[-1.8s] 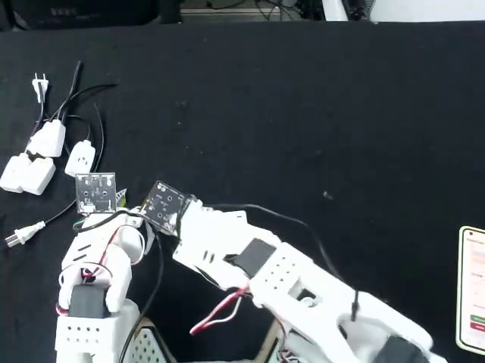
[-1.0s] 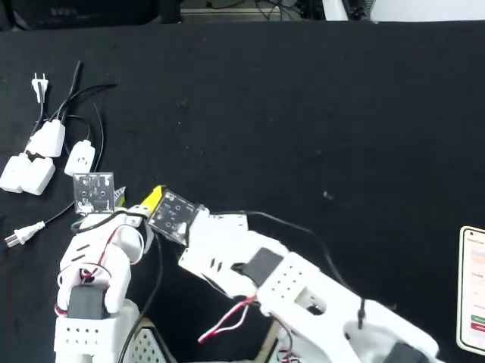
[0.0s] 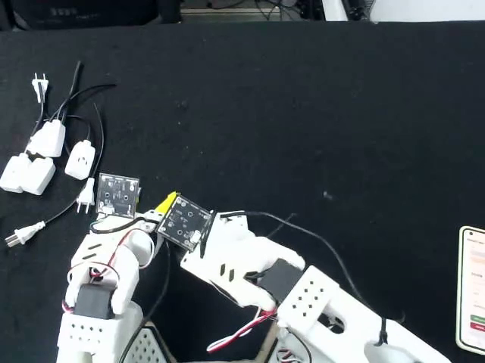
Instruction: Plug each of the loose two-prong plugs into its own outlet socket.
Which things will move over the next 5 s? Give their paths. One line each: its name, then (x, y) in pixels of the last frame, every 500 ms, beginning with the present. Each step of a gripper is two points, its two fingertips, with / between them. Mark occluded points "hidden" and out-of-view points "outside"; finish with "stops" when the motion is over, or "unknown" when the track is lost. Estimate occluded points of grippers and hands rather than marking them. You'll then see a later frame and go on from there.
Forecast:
white outlet socket with black cord: hidden hidden hidden (227, 220) (227, 220) (227, 220) (225, 220) (225, 220) (221, 213) (217, 206) (218, 207)
left gripper: (139, 190)/(178, 193) (127, 191)/(164, 190) (114, 191)/(151, 188) (111, 200)/(147, 193) (117, 206)/(152, 203) (123, 214)/(155, 211) (123, 217)/(154, 215) (123, 217)/(154, 215) (117, 223)/(148, 220) (111, 228)/(142, 226) (111, 228)/(142, 226)
right gripper: (177, 232)/(181, 225) (183, 233)/(191, 221) (189, 234)/(200, 216) (222, 234)/(235, 213) (233, 234)/(249, 213) (247, 230)/(259, 211) (246, 224)/(257, 206) (249, 228)/(257, 210) (243, 218)/(250, 201) (236, 206)/(243, 190) (234, 200)/(243, 185)

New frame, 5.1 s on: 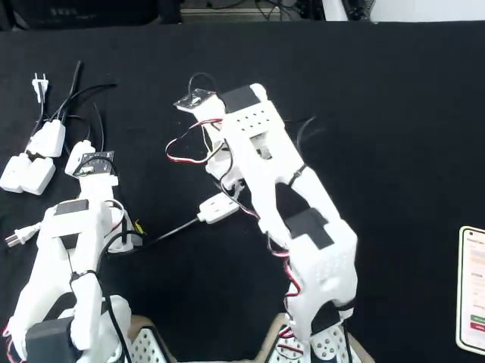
right gripper: (234, 199)/(242, 185) (239, 197)/(246, 184) (240, 197)/(247, 184) (242, 197)/(249, 186) (242, 198)/(250, 187) (249, 242)/(258, 229) (255, 265)/(265, 250) (251, 259)/(261, 244) (261, 265)/(269, 249) (269, 254)/(278, 238) (255, 244)/(266, 229)

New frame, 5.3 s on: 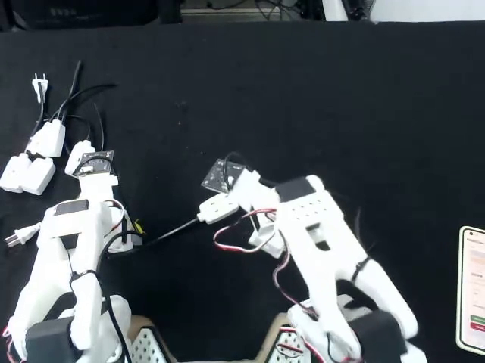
left gripper: (111, 228)/(142, 226) (111, 228)/(142, 226) (111, 228)/(142, 226) (111, 228)/(142, 226) (111, 228)/(142, 226) (101, 209)/(133, 206) (103, 199)/(139, 195) (117, 194)/(155, 193) (131, 195)/(169, 196) stops
right gripper: (254, 243)/(265, 228) (257, 247)/(268, 231) (260, 251)/(271, 235) (262, 255)/(273, 239) (259, 246)/(270, 230) (218, 237)/(228, 222) (186, 232)/(195, 218) (169, 226)/(176, 214) (165, 226)/(172, 214) (169, 228)/(175, 218) (175, 231)/(181, 221)

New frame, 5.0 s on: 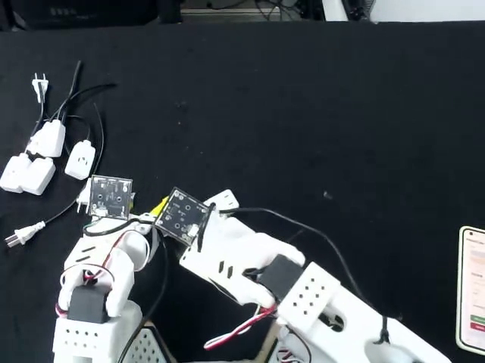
left gripper: (133, 196)/(170, 197) (133, 196)/(170, 197) (120, 195)/(157, 193) (99, 198)/(135, 190) (93, 206)/(128, 197) (89, 213)/(121, 203) stops
right gripper: (175, 231)/(181, 221) (175, 231)/(181, 221) (182, 229)/(191, 216) (199, 224)/(212, 205) (217, 216)/(229, 198) (232, 208)/(242, 191) (230, 202)/(237, 188) (232, 201)/(238, 187) (234, 201)/(241, 189) (235, 204)/(242, 192) (236, 209)/(244, 196)

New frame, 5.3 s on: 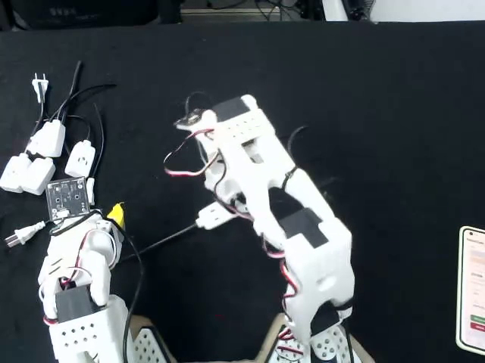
right gripper: (236, 211)/(245, 199) (242, 219)/(251, 207) (239, 213)/(249, 204) (234, 216)/(243, 203) (250, 212)/(259, 200) (265, 208)/(274, 197) (269, 219)/(278, 209) (273, 216)/(280, 209) (273, 214)/(280, 208) (272, 212)/(279, 205) (269, 207)/(275, 200)

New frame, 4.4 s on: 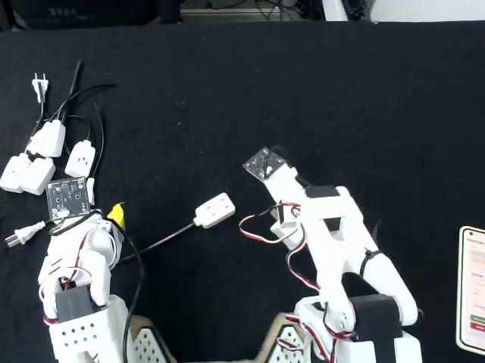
left gripper: (89, 213)/(120, 203) (89, 213)/(120, 203) (89, 213)/(120, 203) (89, 213)/(120, 203) (89, 213)/(121, 203) (91, 204)/(126, 194) (96, 190)/(133, 179) (111, 185)/(148, 180) (121, 183)/(159, 183) (118, 184)/(155, 182) (114, 185)/(152, 181)
right gripper: (273, 213)/(280, 206) (270, 206)/(277, 200) (264, 210)/(271, 203) (264, 207)/(271, 200) (263, 206)/(270, 199) (226, 202)/(232, 195) (165, 198)/(169, 192) (151, 204)/(156, 198) (153, 211)/(157, 205) (157, 213)/(162, 206) (158, 213)/(163, 206)

